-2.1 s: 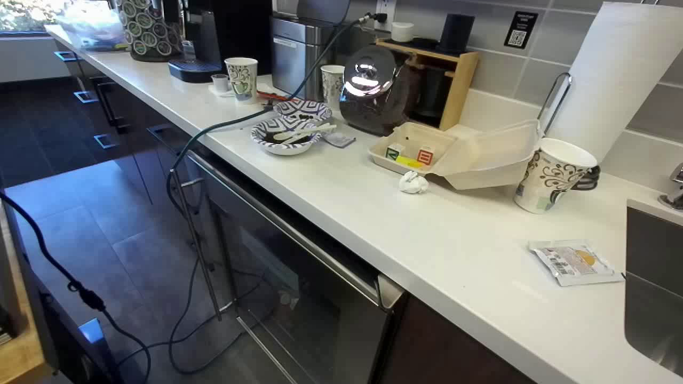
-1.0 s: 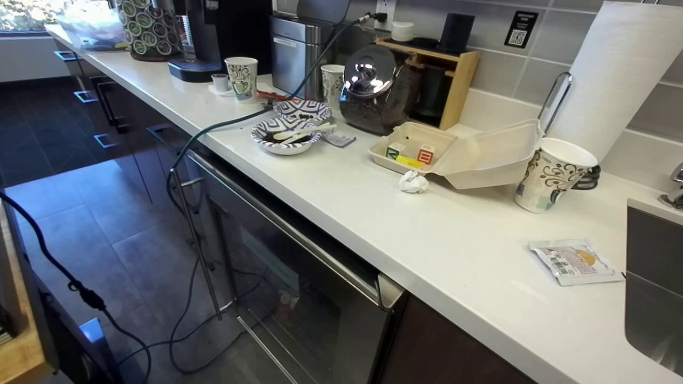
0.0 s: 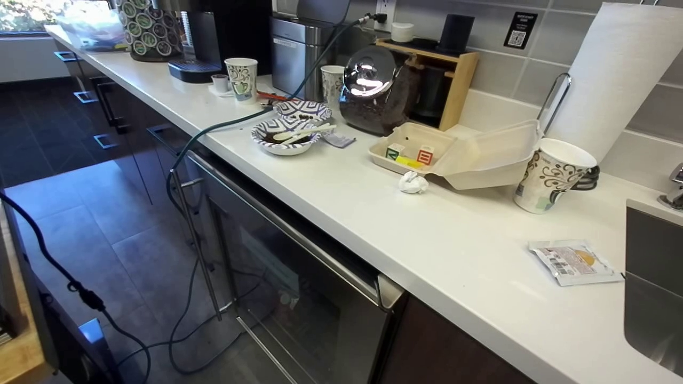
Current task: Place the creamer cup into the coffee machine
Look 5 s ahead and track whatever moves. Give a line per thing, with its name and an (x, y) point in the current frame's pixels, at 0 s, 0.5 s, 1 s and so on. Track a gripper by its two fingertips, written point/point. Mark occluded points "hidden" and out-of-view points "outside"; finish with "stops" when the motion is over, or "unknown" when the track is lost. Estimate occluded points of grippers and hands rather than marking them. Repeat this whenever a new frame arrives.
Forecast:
small white creamer cup: (221, 82) (221, 82) (221, 82) (221, 82) (221, 82) (221, 82) (222, 81) (207, 53) (194, 30) hidden hidden
black robot gripper: (179, 5)/(213, 6) (184, 18)/(220, 21) (189, 39)/(227, 45) (194, 61)/(230, 65) (200, 71)/(235, 73) (206, 74)/(237, 77) (213, 75)/(231, 77) (200, 47)/(214, 48) (187, 23)/(202, 25) outside outside

